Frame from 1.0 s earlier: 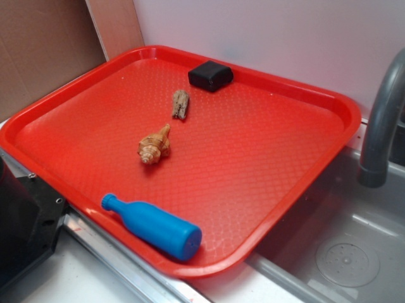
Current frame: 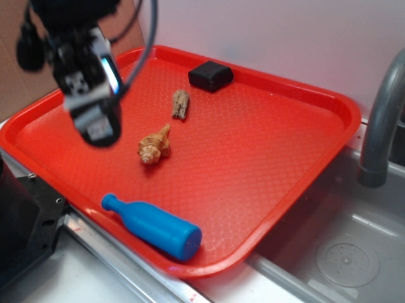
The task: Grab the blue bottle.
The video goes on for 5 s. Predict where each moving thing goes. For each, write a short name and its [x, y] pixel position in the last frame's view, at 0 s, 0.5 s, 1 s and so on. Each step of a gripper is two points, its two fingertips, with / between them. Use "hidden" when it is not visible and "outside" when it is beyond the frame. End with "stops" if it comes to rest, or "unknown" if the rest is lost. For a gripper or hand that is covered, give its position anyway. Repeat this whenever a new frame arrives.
blue plastic bottle: [157, 228] [157, 228] [157, 228] [157, 228] [180, 219] [204, 211] [198, 210] [175, 193] [120, 131] [58, 54] [46, 15]
robot's right gripper: [122, 82]/[119, 112] [135, 152]/[113, 196] [159, 174]/[130, 219] [169, 174]/[140, 218] [222, 197]/[185, 245] [247, 209]/[207, 257] [219, 216]/[185, 263] [196, 212]/[171, 248] [142, 116]/[130, 152] [52, 57]/[61, 70] [69, 16]/[83, 25]

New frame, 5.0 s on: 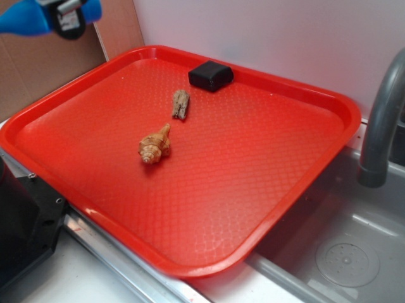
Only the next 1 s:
robot's right gripper: [69, 16]/[83, 25] outside outside

